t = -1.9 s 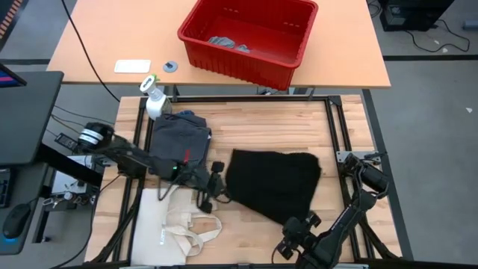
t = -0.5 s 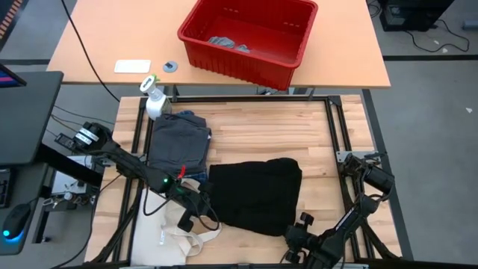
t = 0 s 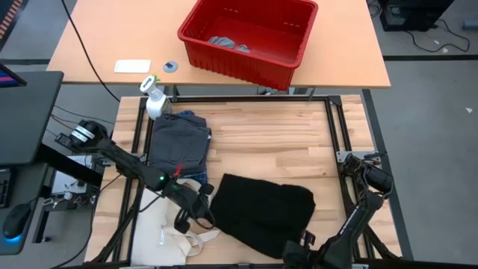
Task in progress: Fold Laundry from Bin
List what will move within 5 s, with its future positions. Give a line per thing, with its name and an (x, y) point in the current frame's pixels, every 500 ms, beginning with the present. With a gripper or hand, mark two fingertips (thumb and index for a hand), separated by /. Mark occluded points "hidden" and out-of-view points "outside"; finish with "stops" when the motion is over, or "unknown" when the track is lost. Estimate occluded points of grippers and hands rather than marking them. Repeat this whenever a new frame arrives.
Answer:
black garment: (263, 214) (263, 219) (266, 213) (269, 208) (272, 203) (272, 203) (272, 203) (271, 200) stops
robot's left gripper: (211, 219)/(211, 220) (225, 210)/(224, 211) (231, 187)/(231, 188) (235, 173)/(235, 173) (237, 169)/(236, 177) (236, 168)/(232, 183) (243, 183)/(240, 198) (241, 176)/(239, 190) (238, 176)/(235, 190) (237, 177)/(232, 192) (235, 189)/(232, 203)
robot's right gripper: (288, 260)/(289, 257) (291, 258)/(291, 256) (299, 241)/(300, 239) (304, 234)/(306, 232) (308, 239)/(314, 233) (301, 232)/(308, 224) (280, 218)/(286, 210) (300, 226)/(307, 220) (304, 232)/(311, 225) (285, 220)/(291, 213) (279, 214)/(285, 207)

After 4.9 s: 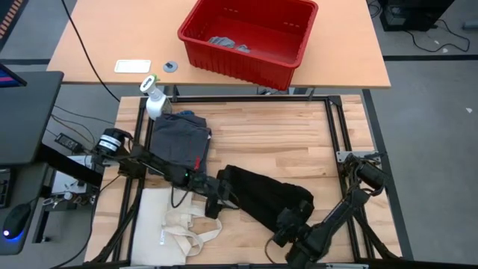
black garment: (269, 200) (270, 195) (269, 194) (267, 195) (267, 195) (267, 195) (267, 195) (268, 194) (263, 194) (259, 194) (258, 194)
robot's left gripper: (238, 192)/(234, 206) (235, 180)/(232, 194) (241, 152)/(241, 166) (244, 182)/(239, 196) (240, 192)/(235, 206) (239, 192)/(235, 206) (241, 200)/(235, 215) (255, 193)/(253, 208) (249, 193)/(243, 203) (245, 202)/(238, 211) (235, 212)/(227, 216)
robot's right gripper: (279, 216)/(285, 209) (285, 203)/(292, 197) (263, 223)/(268, 216) (288, 211)/(295, 205) (311, 217)/(319, 212) (285, 237)/(290, 231) (293, 241)/(298, 235) (293, 229)/(299, 224) (291, 233)/(296, 228) (285, 234)/(289, 228) (279, 232)/(283, 225)

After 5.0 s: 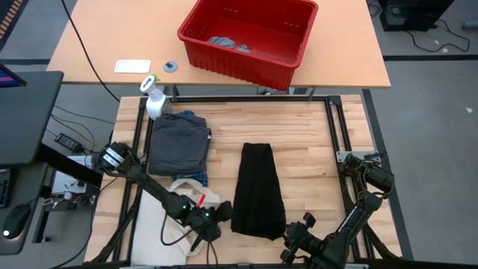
black garment: (258, 194) (258, 194) (258, 194) (253, 206) (251, 212) (253, 209) (256, 213) (256, 214) (257, 213) (258, 210) (253, 205)
robot's left gripper: (235, 212)/(227, 216) (238, 219)/(230, 222) (239, 222)/(234, 225) (231, 241)/(230, 241) (235, 235)/(235, 236) (235, 235)/(235, 235) (236, 218)/(236, 219) (242, 197)/(242, 198) (243, 192)/(243, 193) (244, 187)/(244, 188) (249, 181)/(249, 182)
robot's right gripper: (279, 232)/(283, 225) (278, 231)/(282, 225) (277, 232)/(281, 225) (271, 228)/(275, 221) (252, 188)/(256, 182) (244, 193)/(246, 188) (249, 206)/(250, 202) (249, 223)/(250, 219) (257, 211)/(258, 207) (264, 206)/(266, 202) (261, 204)/(262, 201)

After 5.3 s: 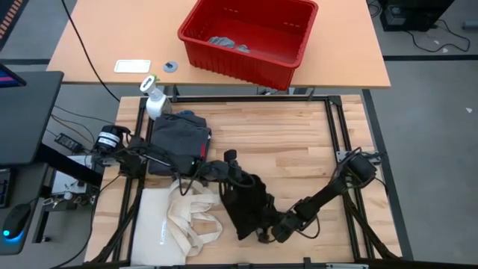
black garment: (247, 204) (248, 201) (245, 199) (241, 198) (237, 197) stops
robot's left gripper: (250, 175)/(250, 177) (249, 172)/(249, 173) (249, 172)/(249, 174) (251, 165)/(252, 167) (251, 170)/(251, 171) (251, 168)/(252, 177) (243, 176)/(239, 193) (243, 187)/(240, 203) (237, 194)/(232, 211) (226, 193)/(223, 209) (225, 199)/(221, 215)
robot's right gripper: (247, 218)/(248, 215) (263, 205)/(264, 204) (271, 195)/(271, 194) (255, 206)/(255, 205) (250, 207)/(251, 206) (250, 207)/(251, 206) (253, 208)/(253, 207) (252, 209)/(253, 208) (253, 209)/(253, 208) (237, 209)/(237, 208) (244, 211)/(244, 210)

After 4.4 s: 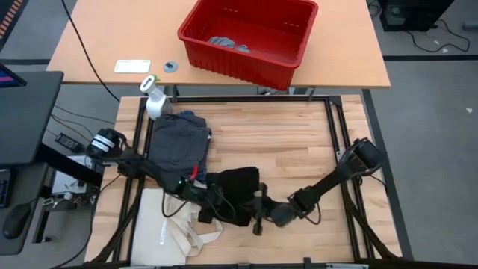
black garment: (235, 197) (236, 196) (236, 196) (236, 195) (235, 194) (235, 192) (234, 192) (232, 179) (222, 160) (206, 153) (189, 146)
robot's left gripper: (226, 192)/(223, 208) (226, 198)/(222, 214) (224, 202)/(219, 218) (231, 206)/(227, 222) (241, 210)/(237, 225) (237, 203)/(235, 213) (233, 205)/(233, 206) (228, 180)/(228, 181) (217, 156)/(217, 157) (187, 128)/(187, 129) (177, 151)/(176, 154)
robot's right gripper: (238, 207)/(239, 206) (243, 211)/(243, 211) (243, 227)/(242, 223) (242, 227)/(242, 210) (262, 219)/(268, 202) (262, 224)/(268, 206) (262, 225)/(268, 207) (262, 225)/(268, 207) stops

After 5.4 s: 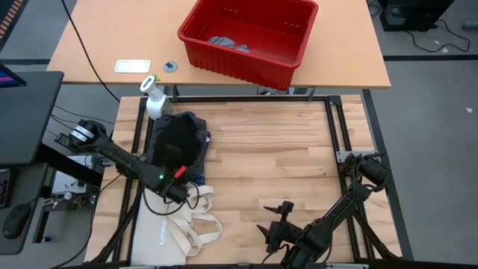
hand on the left: outside outside outside outside outside outside outside outside (183, 214)/(178, 197) (180, 209)/(176, 194) (192, 220)/(187, 205)
robot's left gripper: (178, 156)/(176, 165) (183, 153)/(185, 170) (212, 156)/(214, 170) (218, 128)/(221, 138) (205, 91)/(210, 100) (188, 73)/(192, 75) (204, 82)/(208, 83) (212, 52)/(217, 59) (210, 52)/(213, 60) (205, 51)/(206, 55) (214, 57)/(214, 57)
robot's right gripper: (257, 224)/(264, 206) (257, 220)/(265, 203) (246, 196)/(256, 180) (247, 149)/(258, 133) (239, 86)/(249, 71) (243, 77)/(249, 72) (253, 71)/(261, 69) (272, 49)/(285, 37) (269, 52)/(282, 41) stops

